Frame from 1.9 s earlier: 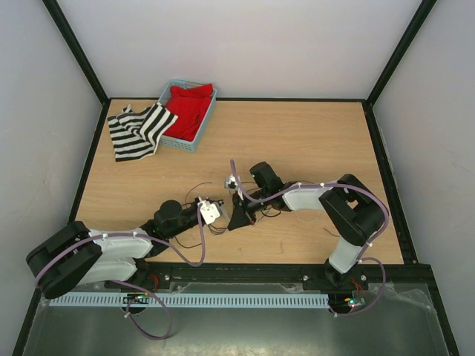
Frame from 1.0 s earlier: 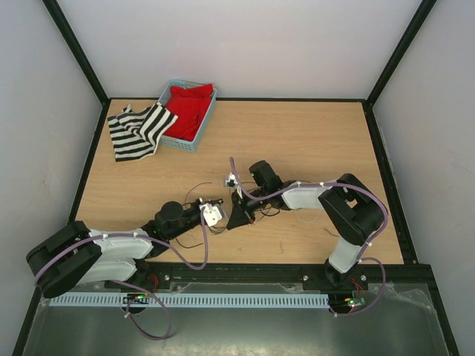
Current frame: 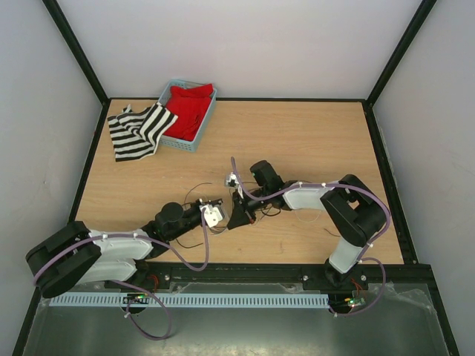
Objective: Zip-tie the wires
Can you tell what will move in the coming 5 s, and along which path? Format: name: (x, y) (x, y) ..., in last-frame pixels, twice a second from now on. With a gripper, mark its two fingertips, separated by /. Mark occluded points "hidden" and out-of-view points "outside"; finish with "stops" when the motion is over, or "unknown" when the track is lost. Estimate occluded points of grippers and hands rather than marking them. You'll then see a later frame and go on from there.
robot's right gripper: (228, 227)/(228, 227) (229, 229)/(229, 229) (229, 229)/(229, 229) (229, 229)/(229, 229) (229, 229)/(229, 229) (229, 229)/(229, 229) (228, 228)/(228, 228) (228, 227)/(228, 227) (226, 224)/(226, 224) (225, 221)/(225, 221) (224, 218)/(224, 218)

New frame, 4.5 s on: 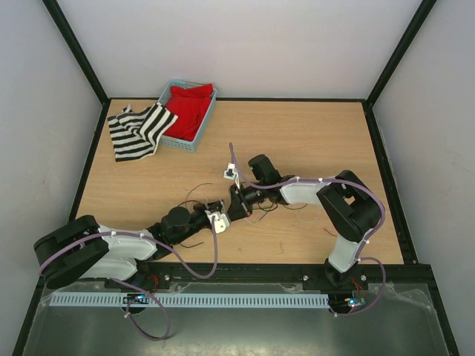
robot's right gripper: (225, 221)/(225, 221) (224, 218)/(224, 218) (225, 219)/(225, 219) (226, 220)/(226, 220) (226, 219)/(226, 219) (225, 218)/(225, 218) (227, 216)/(227, 216) (230, 220)/(230, 220) (228, 219)/(229, 215) (227, 211)/(230, 204) (224, 204)/(226, 198)

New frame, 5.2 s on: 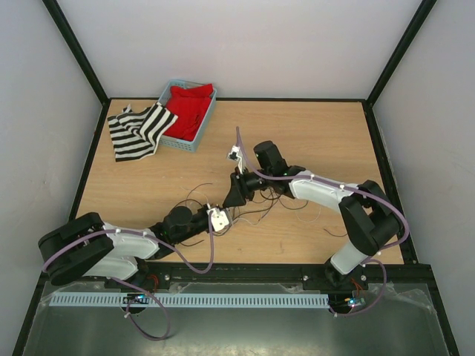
robot's right gripper: (223, 206)/(225, 201) (221, 207)/(223, 204) (223, 207)/(223, 207) (220, 202)/(220, 202) (217, 187)/(217, 187) (227, 183)/(240, 168) (238, 175)/(252, 160) (228, 199)/(235, 192) (219, 211)/(225, 207) (217, 210)/(222, 207) (218, 213)/(222, 211)

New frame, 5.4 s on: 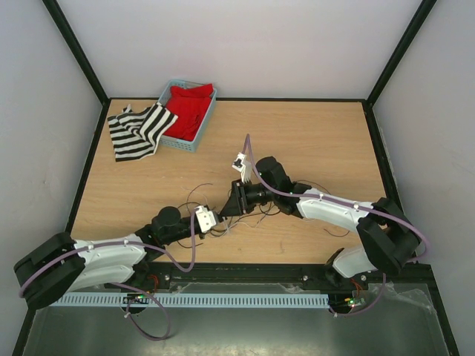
robot's right gripper: (220, 215)/(223, 213) (220, 214)/(221, 213) (220, 210)/(220, 210) (220, 193)/(220, 193) (215, 196)/(220, 191) (216, 207)/(220, 203) (218, 210)/(222, 208) stops

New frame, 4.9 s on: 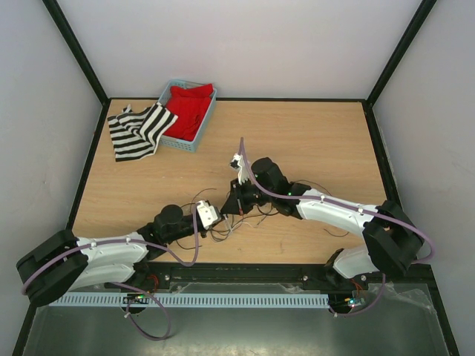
white zip tie: (228, 225) (225, 218) (224, 217) (227, 218) (229, 218) (229, 215) (231, 215) (231, 215) (230, 214) (226, 214) (224, 216)
robot's left gripper: (228, 216)/(228, 216) (227, 213)/(228, 213) (227, 214)/(227, 214) (223, 210)/(225, 214) (213, 196)/(223, 209) (215, 207)/(224, 214) (223, 202)/(231, 208) (224, 202)/(231, 206) (226, 201)/(231, 204) (228, 200)/(229, 201) (226, 205)/(227, 205)
robot's right gripper: (221, 211)/(221, 211) (222, 201)/(222, 201) (224, 200)/(224, 200) (221, 201)/(221, 201) (222, 205)/(222, 205) (227, 198)/(227, 198) (228, 200)/(228, 200) (229, 200)/(229, 200) (227, 199)/(227, 199) (227, 197)/(227, 197) (230, 183)/(230, 183)

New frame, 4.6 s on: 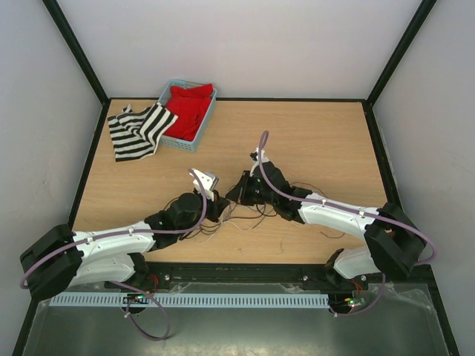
robot's left gripper: (228, 200)/(229, 201) (226, 205)/(227, 206) (225, 204)/(226, 204) (224, 205)/(225, 205) (223, 204)/(223, 204) (221, 204)/(222, 204) (219, 202)/(220, 203) (219, 199)/(220, 200) (219, 200)/(220, 200) (219, 201)/(220, 201) (208, 194)/(221, 197)
robot's right gripper: (228, 195)/(228, 195) (231, 183)/(231, 183) (223, 196)/(228, 196) (221, 201)/(224, 201) (223, 200)/(223, 200) (224, 189)/(224, 189) (227, 204)/(232, 203) (217, 217)/(222, 214) (215, 218)/(220, 215) (216, 218)/(216, 218) (216, 216)/(216, 216)

